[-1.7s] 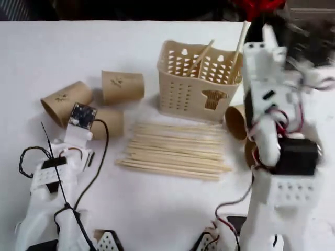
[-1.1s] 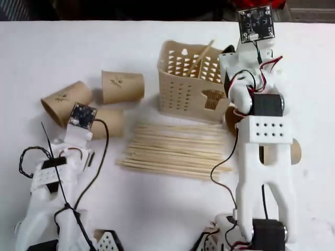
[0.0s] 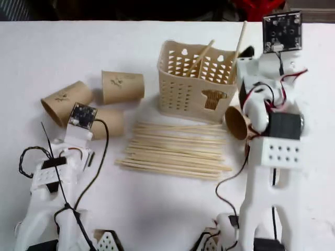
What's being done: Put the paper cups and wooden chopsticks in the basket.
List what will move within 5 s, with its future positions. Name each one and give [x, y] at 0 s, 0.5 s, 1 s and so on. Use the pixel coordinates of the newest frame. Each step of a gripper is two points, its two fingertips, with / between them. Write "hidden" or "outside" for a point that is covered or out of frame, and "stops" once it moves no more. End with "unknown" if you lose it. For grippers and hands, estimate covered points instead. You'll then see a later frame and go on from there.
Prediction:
wooden chopstick: [234, 63] [234, 63] [234, 64] [242, 61] [242, 68] [240, 74] [238, 74] stops
right gripper: [252, 47]/[272, 50] [239, 46]/[267, 50] [234, 40]/[250, 43] [256, 36]/[263, 37] [267, 37]/[272, 38] [265, 50]/[276, 52] [247, 82]/[277, 86] [246, 87]/[282, 92] [251, 80]/[290, 86] [245, 57]/[283, 62] [246, 45]/[270, 48]

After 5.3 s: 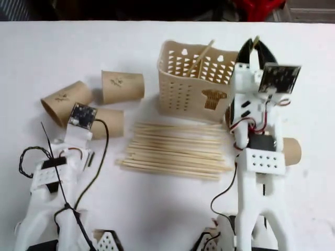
wooden chopstick: [240, 69] [215, 40] [191, 17] [187, 46] [172, 62] stops
brown paper cup: [273, 153] [273, 153] [273, 153] [273, 153] [273, 153] [272, 152] [273, 151] [276, 151] [294, 143] [291, 70] [235, 45]
right gripper: [251, 39]/[258, 40] [225, 19]/[232, 19] [198, 0]/[205, 0] [196, 15]/[206, 16] [246, 65]/[270, 67] [259, 112]/[283, 107] [271, 142]/[292, 134] [282, 146]/[297, 140] [305, 143]/[316, 139] [306, 75]/[316, 74] [252, 49]/[263, 49]

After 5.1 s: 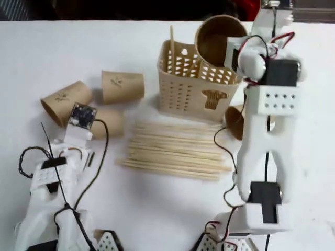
brown paper cup: [221, 43] [234, 52] [230, 67] [225, 67] [233, 57] [235, 58] [220, 60] [219, 69] stops
right gripper: [240, 46]/[250, 46] [248, 53]/[259, 53] [245, 63]/[255, 63] [241, 63]/[252, 63] [244, 51]/[258, 52] [245, 48]/[260, 49] [237, 58]/[251, 58] [234, 61]/[256, 61] [245, 71]/[275, 72] [238, 137]/[271, 124] [239, 142]/[271, 127]

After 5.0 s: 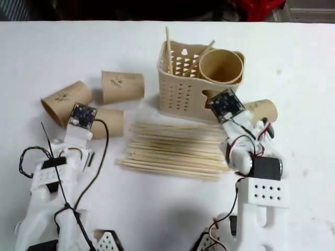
brown paper cup: [251, 119] [251, 119] [252, 118] [262, 116] [287, 114] [294, 116] [293, 81] [244, 55] [225, 51] [224, 54] [227, 58]
right gripper: [239, 142]/[271, 127] [243, 133]/[274, 117] [250, 123]/[278, 109] [267, 117]/[293, 106] [298, 113]/[314, 107] [306, 114]/[318, 110] [306, 86]/[317, 85] [261, 60]/[272, 60] [244, 54]/[254, 54] [242, 55]/[253, 55] [242, 52]/[257, 52]

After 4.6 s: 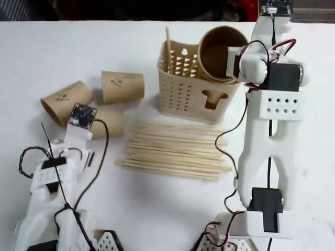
brown paper cup: [224, 55] [228, 59] [224, 64] [219, 67] stops
brown paper cup: [67, 102] [67, 102] [67, 102] [67, 102] [67, 102] [67, 102] [67, 102] [67, 102] [65, 101] [68, 97] [72, 92]
left gripper: [75, 139]/[82, 141] [75, 139]/[82, 141] [75, 139]/[82, 141] [75, 139]/[82, 141] [75, 139]/[82, 141] [75, 139]/[82, 141] [75, 139]/[82, 141] [66, 136]/[73, 137] [27, 120]/[40, 119] [23, 110]/[50, 105] [31, 100]/[61, 91]
right gripper: [242, 55]/[253, 55] [243, 51]/[258, 52] [243, 44]/[264, 46] [244, 60]/[269, 60] [245, 65]/[271, 66] [245, 61]/[270, 62] [241, 67]/[266, 68] [245, 93]/[270, 92] [239, 145]/[258, 140] [241, 167]/[255, 165] [245, 168]/[258, 169]

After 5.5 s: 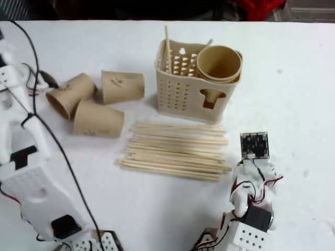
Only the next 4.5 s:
brown paper cup: [71, 95] [78, 92] [61, 76] [64, 46] [111, 18] [169, 44] [202, 55] [218, 58] [223, 58] [215, 56]
left gripper: [29, 97]/[59, 87] [57, 89]/[89, 84] [52, 79]/[75, 81] [59, 49]/[75, 51] [106, 23]/[120, 27] [168, 48]/[179, 55] [198, 54]/[208, 62] [208, 49]/[219, 58] [205, 42]/[221, 54] [189, 37]/[209, 47]
right gripper: [245, 168]/[258, 169] [244, 179]/[254, 179] stops

